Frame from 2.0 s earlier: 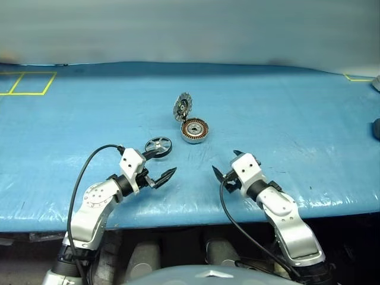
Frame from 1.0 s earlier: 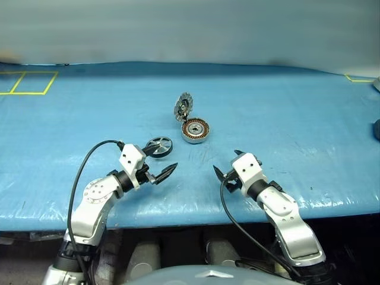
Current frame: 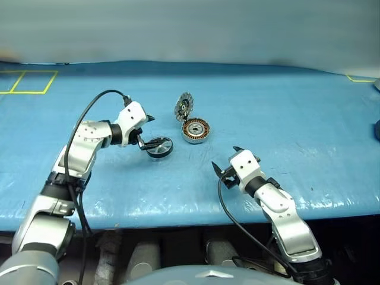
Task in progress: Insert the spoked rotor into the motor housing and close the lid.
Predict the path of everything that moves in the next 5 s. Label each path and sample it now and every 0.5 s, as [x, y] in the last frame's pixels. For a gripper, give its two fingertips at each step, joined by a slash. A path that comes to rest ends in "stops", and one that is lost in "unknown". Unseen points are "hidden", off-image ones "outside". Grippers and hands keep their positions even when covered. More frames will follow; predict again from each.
motor housing with lid: [192, 121] [192, 121] [191, 121] [189, 121] [189, 121] [186, 120] [185, 120] [185, 120] [192, 126] [201, 134] [205, 145]
left gripper: [155, 119]/[166, 141] [161, 134]/[164, 154] [161, 136]/[164, 157] [160, 132]/[166, 156] [153, 153]/[167, 174] [154, 156]/[169, 176] [153, 154]/[169, 173] [157, 154]/[173, 174] [158, 155]/[174, 174] [160, 156]/[176, 175] [169, 152]/[183, 173]
right gripper: [211, 162]/[233, 147] [215, 167]/[237, 154] [212, 163]/[233, 147] [202, 152]/[218, 131] [190, 148]/[191, 120] [189, 142]/[191, 119] [190, 143]/[191, 121] [192, 144]/[192, 127] [197, 149]/[198, 136] [204, 157]/[204, 142] [205, 172]/[208, 156]

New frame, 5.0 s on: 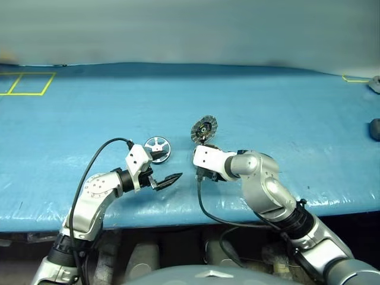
motor housing with lid: [205, 145] [204, 148] [199, 153] [199, 153] [200, 153] [202, 152] [204, 149] [210, 143] [214, 142] stops
left gripper: [169, 152]/[183, 173] [169, 156]/[183, 176] [168, 156]/[182, 176] [169, 154]/[183, 175] [168, 155]/[182, 176] [168, 156]/[182, 177] [169, 157]/[183, 178] [172, 158]/[185, 179] stops
right gripper: [205, 172]/[208, 156] [204, 176]/[207, 159] [201, 176]/[208, 160] [216, 178]/[218, 153] [217, 177]/[211, 158] [216, 176]/[206, 161] [212, 173]/[207, 160] [211, 170]/[210, 155] [213, 170]/[213, 154] [210, 173]/[212, 156] [212, 174]/[219, 155]

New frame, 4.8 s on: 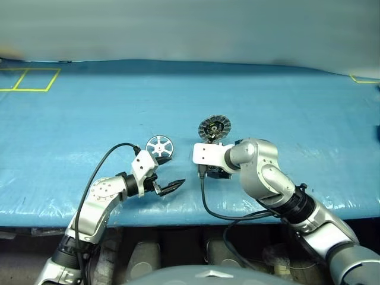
left gripper: [173, 159]/[186, 179] [174, 159]/[187, 180] [185, 147]/[197, 170] [188, 149]/[200, 173] [191, 152]/[203, 176] [191, 153]/[203, 177] [181, 149]/[194, 173] [178, 149]/[191, 172] [180, 150]/[193, 173] stops
right gripper: [208, 173]/[212, 154] [218, 175]/[229, 156] [246, 153]/[267, 150] [246, 155]/[261, 152] [245, 157]/[256, 155] [238, 154]/[245, 151] [212, 142]/[221, 138] [206, 154]/[213, 148] [209, 159]/[214, 153] [209, 159]/[214, 153] [209, 156]/[212, 152]

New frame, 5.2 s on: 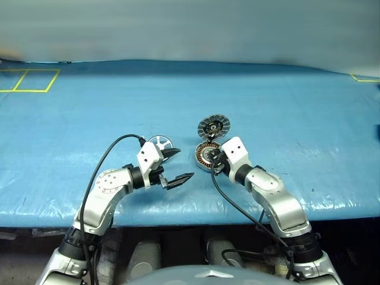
right gripper: [208, 155]/[212, 151] [205, 155]/[210, 151] [208, 154]/[212, 151] [205, 154]/[214, 149] [202, 154]/[216, 147] [207, 155]/[213, 150] [206, 164]/[210, 152] [203, 152]/[208, 149] [202, 153]/[207, 151] [203, 152]/[208, 149] [201, 144]/[206, 143]

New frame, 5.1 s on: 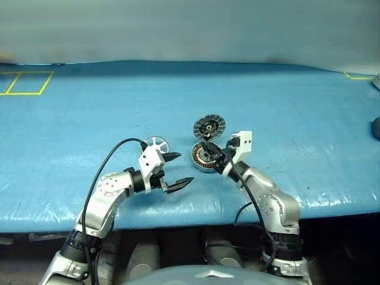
left gripper: [182, 154]/[195, 178] [181, 154]/[194, 177] [181, 154]/[194, 177] [181, 154]/[195, 176] [173, 154]/[189, 173] [153, 151]/[170, 168] [151, 142]/[167, 160] [157, 136]/[168, 155] [158, 137]/[162, 153] [159, 138]/[157, 152] [163, 142]/[161, 156]
right gripper: [200, 142]/[205, 141] [202, 146]/[207, 144] [201, 153]/[206, 151] [202, 154]/[206, 151] [195, 148]/[201, 147] [162, 154]/[170, 135] [175, 161]/[185, 143] [198, 170]/[210, 156] [201, 175]/[214, 161] [204, 180]/[219, 167] [205, 184]/[220, 170]

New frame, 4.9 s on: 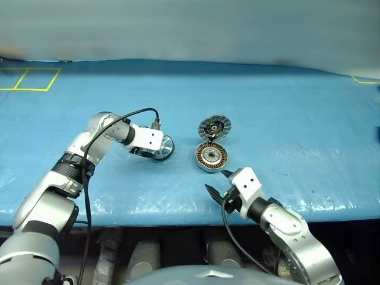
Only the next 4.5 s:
spoked metal rotor: [161, 148] [163, 148] [163, 151] [167, 151] [170, 151] [170, 151] [170, 151] [170, 151] [170, 151] [179, 158]
left gripper: [163, 141]/[161, 156] [164, 142]/[161, 156] [165, 144]/[161, 158] [166, 141]/[162, 156] [171, 135]/[166, 152] [179, 135]/[170, 151] [178, 141]/[165, 156] [179, 145]/[166, 159] [175, 150]/[167, 157] [181, 154]/[176, 162]

